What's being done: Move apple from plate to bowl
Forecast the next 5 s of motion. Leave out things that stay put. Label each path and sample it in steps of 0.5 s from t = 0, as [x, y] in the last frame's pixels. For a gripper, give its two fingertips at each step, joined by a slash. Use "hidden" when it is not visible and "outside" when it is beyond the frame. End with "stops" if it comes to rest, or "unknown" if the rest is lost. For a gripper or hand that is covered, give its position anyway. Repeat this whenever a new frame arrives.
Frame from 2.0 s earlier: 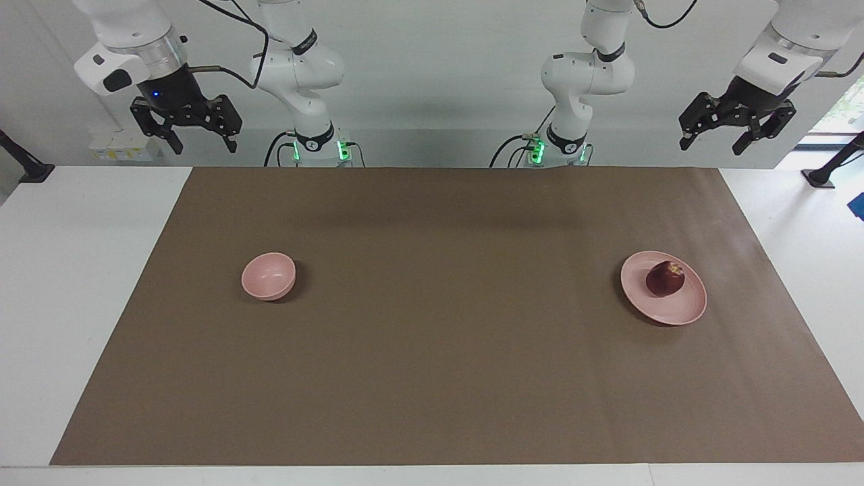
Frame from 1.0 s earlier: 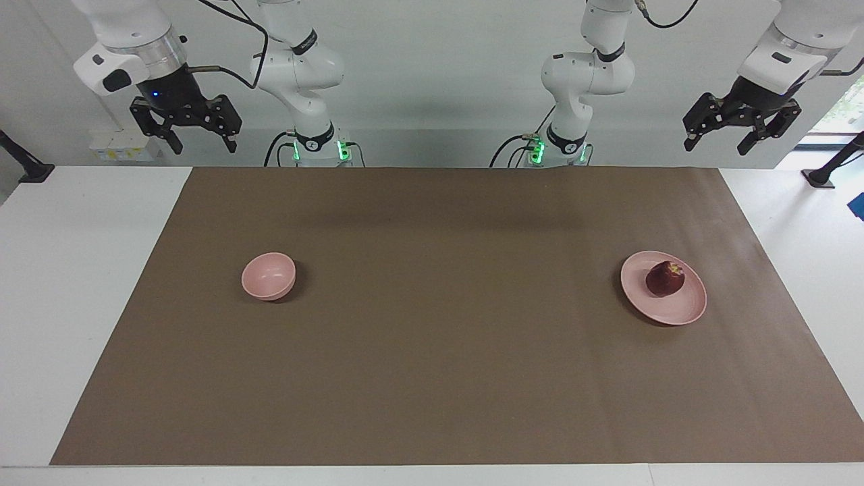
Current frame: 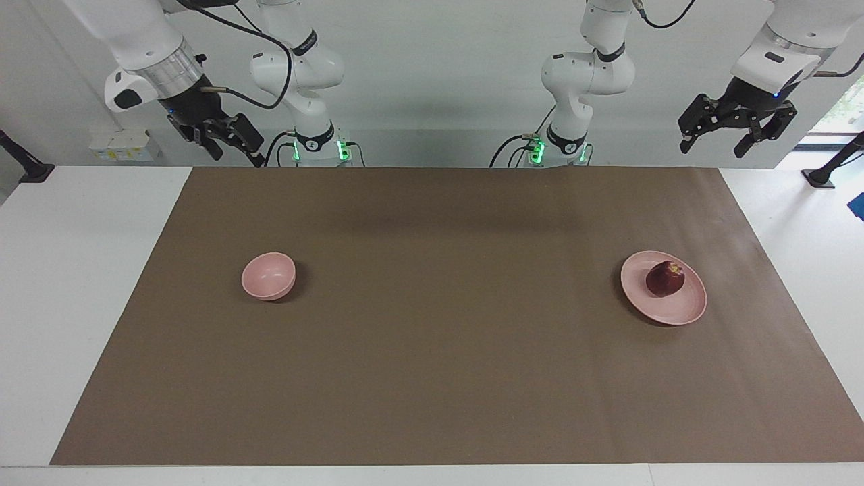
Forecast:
dark red apple: [664, 278] [664, 278] [664, 278] [664, 278] [664, 278] [664, 278] [665, 276] [650, 266] [583, 257] [535, 244] [495, 234]
robot's left gripper: [686, 149]/[737, 153] [680, 169]/[730, 173] [676, 222]/[721, 228] [662, 253]/[703, 260] [648, 268]/[686, 274] [645, 275]/[682, 280] [654, 281]/[682, 285] [635, 262]/[664, 268] [568, 252]/[594, 263] [521, 238]/[546, 250] [479, 224]/[502, 237]
robot's right gripper: [222, 156]/[260, 163] [273, 187]/[300, 201] [317, 212]/[346, 223] [347, 209]/[383, 208] [370, 217]/[396, 203] [397, 215]/[420, 190] [406, 216]/[430, 191] [405, 217]/[429, 191] [404, 218]/[427, 192] [397, 222]/[420, 195] [398, 222]/[421, 195]

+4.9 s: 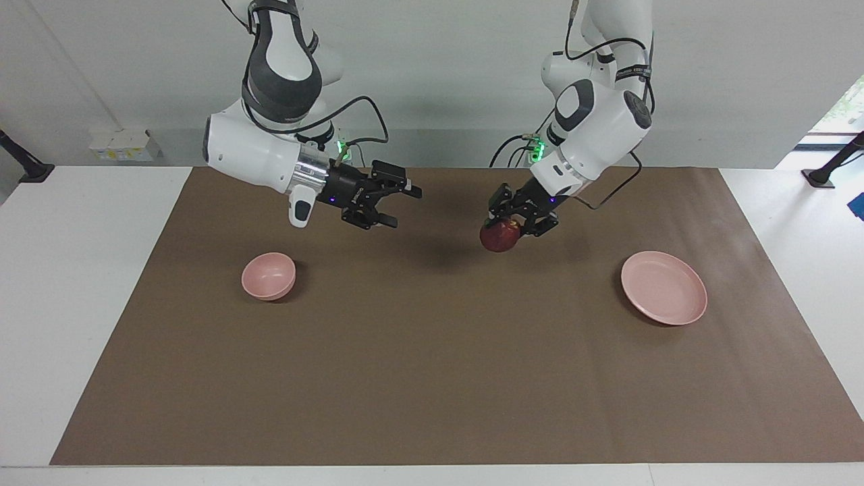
dark red apple: [499, 235] [481, 231] stops
robot's left gripper: [486, 227]/[509, 240] [467, 223]/[490, 236] stops
robot's right gripper: [398, 222]/[421, 195] [395, 224]/[417, 202] [397, 214]/[418, 213] [406, 213]/[422, 226] [444, 227]/[456, 246] [462, 224]/[473, 246] [470, 226]/[482, 247] [474, 224]/[487, 245] [454, 225]/[466, 247] [470, 222]/[485, 242] [472, 224]/[484, 241]

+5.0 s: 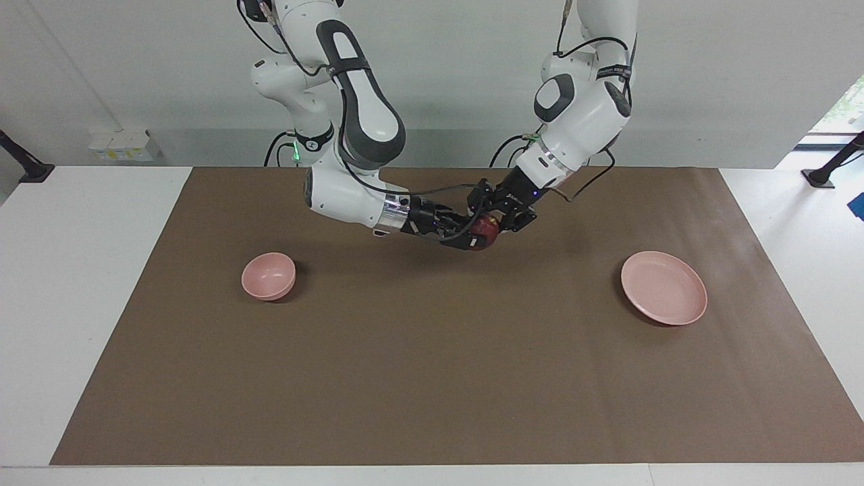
dark red apple: [478, 232] [474, 235] [436, 251] [373, 263] [301, 273] [245, 279] [253, 276] [268, 274] stops
robot's left gripper: [464, 225]/[487, 237] [463, 221]/[494, 236] [466, 220]/[497, 235] [509, 233]/[543, 243] [560, 233]/[602, 240] [609, 192]/[658, 198] [637, 158]/[688, 161] [655, 149]/[706, 149] [663, 150]/[713, 149] [666, 150]/[716, 149] [673, 151]/[722, 150]
robot's right gripper: [472, 224]/[484, 241] [468, 227]/[479, 244] [428, 245]/[445, 259] [359, 262]/[384, 274] [287, 272]/[321, 276] [213, 281]/[248, 281] [245, 277]/[278, 277] [250, 274]/[282, 275] [226, 268]/[266, 266] [190, 214]/[236, 213] [183, 180]/[231, 180]

